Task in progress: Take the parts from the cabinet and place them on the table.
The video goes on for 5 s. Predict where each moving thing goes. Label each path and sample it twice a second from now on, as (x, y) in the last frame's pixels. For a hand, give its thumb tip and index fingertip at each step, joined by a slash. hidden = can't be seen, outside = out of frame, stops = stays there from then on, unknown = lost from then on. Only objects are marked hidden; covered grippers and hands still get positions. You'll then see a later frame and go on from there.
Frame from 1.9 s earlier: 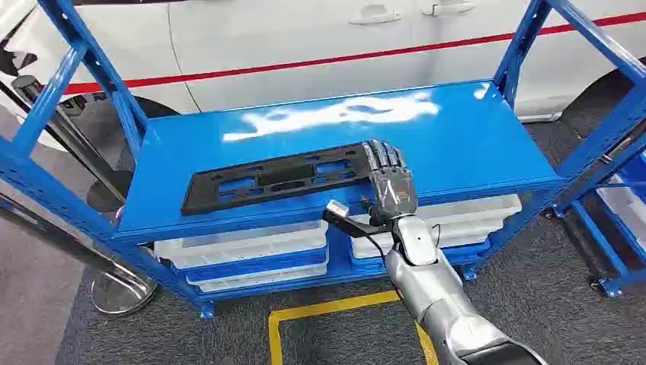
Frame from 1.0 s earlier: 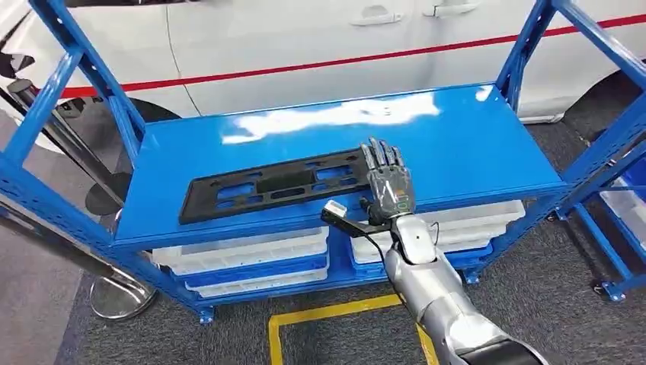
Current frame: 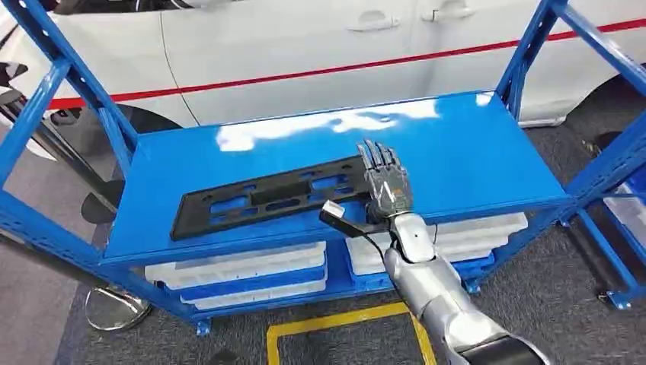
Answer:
black plastic license plate holder: (280, 194) (289, 166) (300, 137) (304, 105) (278, 88) (253, 92) (260, 92) (257, 89) (245, 87) (239, 83) (237, 81)
right robot hand: (365, 202)/(359, 146) (363, 189)/(358, 157) (361, 167)/(357, 148) (360, 152)/(352, 125) (363, 172)/(346, 137) (368, 189)/(349, 156) (370, 191)/(354, 157) (372, 189)/(357, 154) (368, 192)/(351, 159) (364, 190)/(346, 157) (362, 188)/(342, 155)

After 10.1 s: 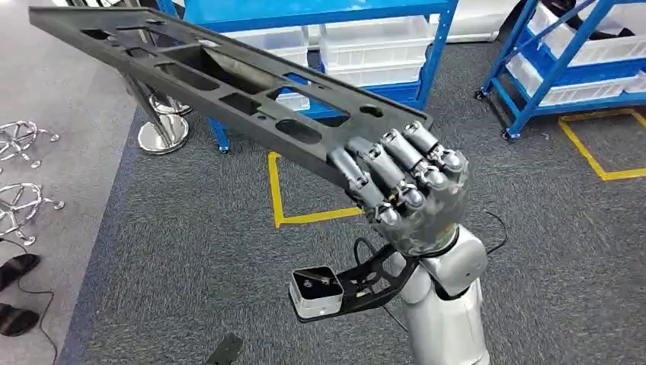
black plastic license plate holder: (236, 79) (236, 77) (239, 82) (243, 92) (248, 109) (233, 111) (233, 107) (232, 99) (231, 96) (239, 96) (246, 96)
right robot hand: (354, 185)/(333, 152) (353, 184)/(331, 152) (349, 184)/(328, 155) (345, 188)/(323, 158) (341, 195)/(320, 168) (338, 199)/(315, 173) (339, 198)/(316, 171) (344, 195)/(322, 167) (345, 194)/(323, 166) (347, 194)/(325, 167) (350, 194)/(329, 167)

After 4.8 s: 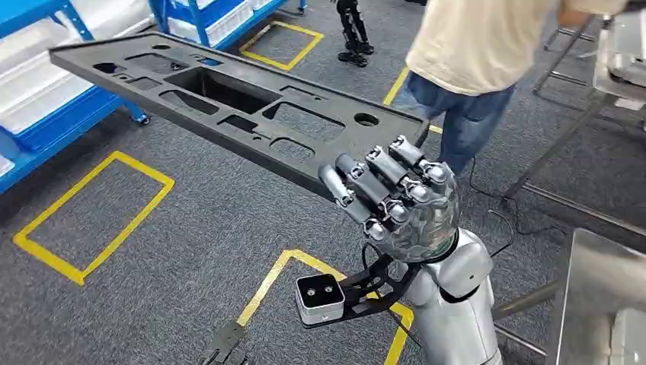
black plastic license plate holder: (242, 98) (251, 93) (252, 93) (255, 89) (257, 87) (262, 90) (265, 91) (266, 94) (269, 94) (268, 98) (265, 103)
right robot hand: (347, 196)/(325, 168) (355, 192)/(334, 164) (357, 192)/(336, 163) (359, 189)/(338, 161) stops

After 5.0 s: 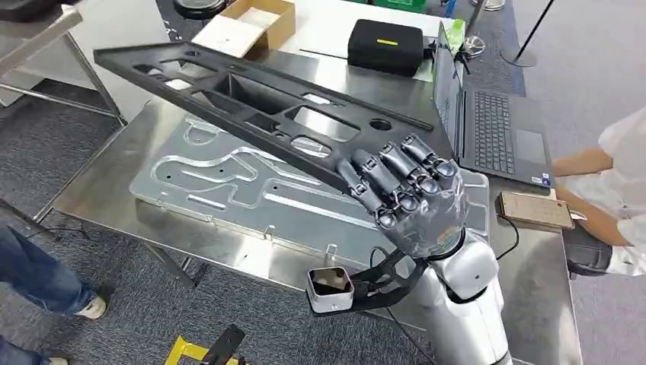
black plastic license plate holder: (265, 103) (300, 74) (318, 81) (320, 84) (340, 120) (342, 138) (327, 156) (326, 158) (326, 159) (330, 161) (352, 165)
right robot hand: (363, 192)/(341, 163) (385, 164)/(372, 126) (389, 154)/(376, 120) (391, 152)/(381, 119) (411, 150)/(412, 121) (418, 170)/(410, 139) (410, 173)/(423, 111) (405, 175)/(420, 104) (400, 177)/(417, 97) (392, 181)/(412, 92) (374, 193)/(395, 93)

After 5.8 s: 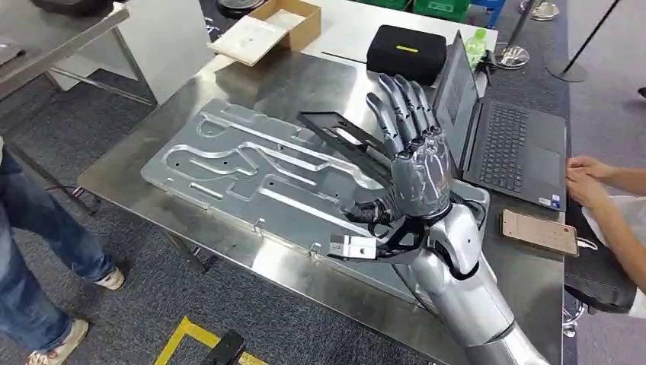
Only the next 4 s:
black plastic license plate holder: (389, 171) (451, 198) (507, 222) (554, 246) (597, 271) (629, 265) hidden hidden hidden
right robot hand: (345, 212)/(369, 96) (343, 218)/(369, 104) (339, 223)/(368, 112) (336, 225)/(365, 118) (335, 222)/(363, 117) (337, 223)/(367, 118) (337, 220)/(368, 115) (335, 223)/(366, 117) (339, 228)/(369, 124)
standing person's left hand: outside outside (17, 153)/(7, 161) (41, 105)/(32, 110) (125, 89)/(117, 94) (187, 63)/(180, 68) (256, 36)/(248, 42) (319, 37)/(311, 41) (375, 48)/(366, 52)

